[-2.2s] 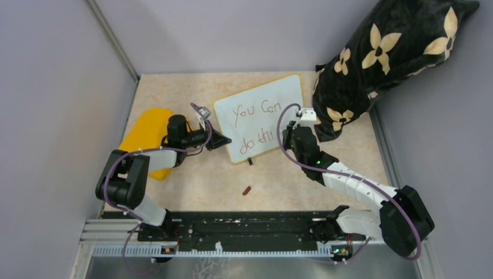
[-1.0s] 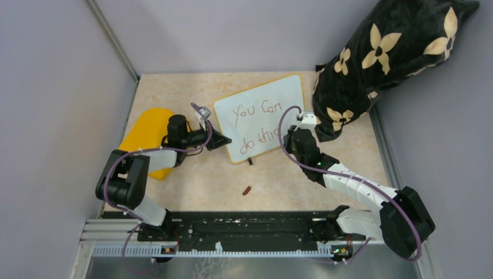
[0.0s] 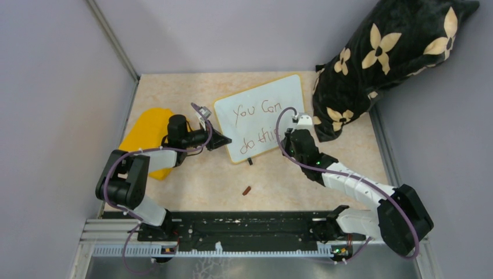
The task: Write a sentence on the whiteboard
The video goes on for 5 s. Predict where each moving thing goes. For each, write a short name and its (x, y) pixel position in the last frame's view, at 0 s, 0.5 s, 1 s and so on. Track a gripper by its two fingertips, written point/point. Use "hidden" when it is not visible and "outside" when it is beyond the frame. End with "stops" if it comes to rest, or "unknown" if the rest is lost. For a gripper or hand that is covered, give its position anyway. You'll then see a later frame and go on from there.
white marker pen: (285, 141) (292, 142) (299, 143) (304, 142) (300, 141) stops
robot's right gripper: (283, 142)/(284, 142) (281, 144)/(283, 144) (299, 141)/(301, 141) (305, 139)/(306, 140) (301, 136)/(303, 137) (296, 139)/(298, 139) stops

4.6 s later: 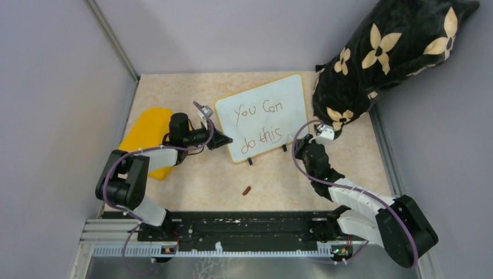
white marker pen: (297, 142) (297, 142) (297, 142) (297, 142) (298, 143) (299, 146) (299, 150) (299, 152) (300, 154) stops
robot's left gripper: (231, 139)/(231, 140) (231, 139)/(232, 140) (231, 139)/(232, 140) (231, 139)/(232, 140) (231, 139)/(232, 140) (232, 139)/(232, 140) (232, 139)/(232, 140) (230, 139)/(232, 141) (225, 143)/(231, 148) (199, 137)/(217, 140) (178, 141)/(197, 134)
robot's right gripper: (296, 140)/(298, 140) (296, 140)/(298, 141) (296, 140)/(298, 141) (296, 140)/(298, 141) (297, 141)/(299, 141) (301, 141)/(303, 141) (300, 147)/(301, 147) (300, 151)/(302, 151) (301, 152)/(303, 152) (303, 151)/(305, 151) (306, 149)/(308, 149)

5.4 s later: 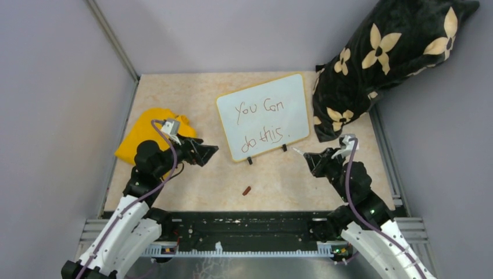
white marker pen: (304, 155) (293, 147) (283, 133) (275, 125) (270, 123) (267, 124) (265, 126) (257, 136) (255, 151) (257, 159) (258, 162)
robot's left gripper: (203, 140)/(217, 146) (220, 147)/(228, 158) (238, 142)/(239, 157) (252, 128)/(252, 138) (256, 115)/(255, 124) (257, 112)/(257, 118) (256, 114)/(256, 114) (250, 129)/(250, 129) (252, 144)/(252, 144) (254, 148)/(254, 148) (255, 150)/(255, 150)
robot's right gripper: (306, 153)/(308, 153) (295, 143)/(297, 143) (287, 130)/(288, 129) (276, 121)/(276, 121) (271, 121)/(271, 120) (268, 122)/(269, 121) (267, 123)/(268, 123) (265, 137)/(272, 128) (251, 154)/(256, 145) (250, 159)/(253, 152) (250, 160)/(251, 157)

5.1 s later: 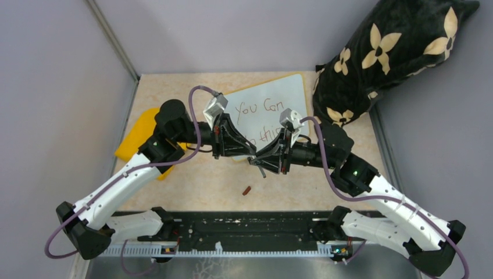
white marker pen: (258, 163) (261, 160) (265, 157) (270, 154) (277, 154) (284, 154) (287, 155) (291, 156) stops
robot's left gripper: (255, 150)/(255, 150) (255, 149)/(255, 149) (256, 140)/(253, 155) (232, 145)/(240, 163) (236, 173)/(250, 185) (219, 160)/(238, 168) (234, 177)/(249, 187) (243, 183)/(258, 193) (246, 184)/(256, 191) (246, 187)/(253, 192) (245, 187)/(248, 189)
robot's right gripper: (250, 161)/(251, 157) (248, 163)/(250, 157) (249, 162)/(249, 161) (267, 154)/(268, 153) (282, 154)/(283, 154) (282, 153)/(283, 153) (282, 154)/(283, 154) (287, 155)/(288, 154) stops

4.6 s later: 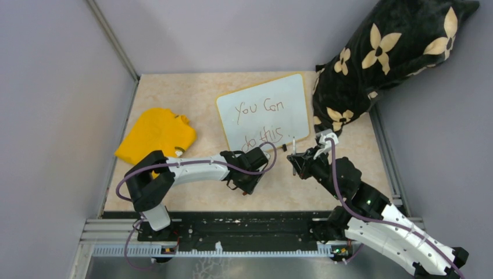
robot's left gripper: (245, 187)/(252, 192) (245, 187)/(247, 188) (237, 181)/(242, 181) (231, 180)/(243, 180) (224, 171)/(245, 176) (233, 182)/(252, 187) (234, 181)/(249, 185) (235, 181)/(246, 183) (235, 181)/(243, 183) stops

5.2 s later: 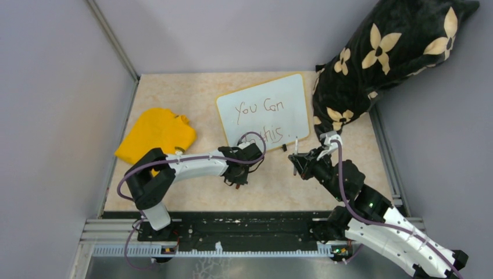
white marker pen: (296, 156) (296, 156) (295, 156) (282, 154) (258, 160) (243, 163) (239, 162) (236, 160) (235, 160) stops
red marker cap: (238, 185) (238, 180) hidden (230, 130) (228, 121) (213, 130) (217, 132) (220, 134) stops
robot's left gripper: (238, 182)/(240, 183) (238, 181)/(240, 181) (237, 148)/(239, 149) (230, 126)/(231, 126) (228, 117)/(229, 118) (213, 125)/(214, 126) (217, 127)/(217, 128) (220, 129)/(221, 130) stops
robot's right gripper: (290, 154)/(291, 154) (290, 154)/(291, 154) (289, 154)/(291, 154) (277, 152)/(278, 151) (252, 160)/(253, 159) (237, 164)/(238, 162) (233, 159)/(234, 158) (230, 159)/(231, 157) (230, 158)/(231, 157) (229, 160)/(230, 159) (228, 163)/(229, 161)

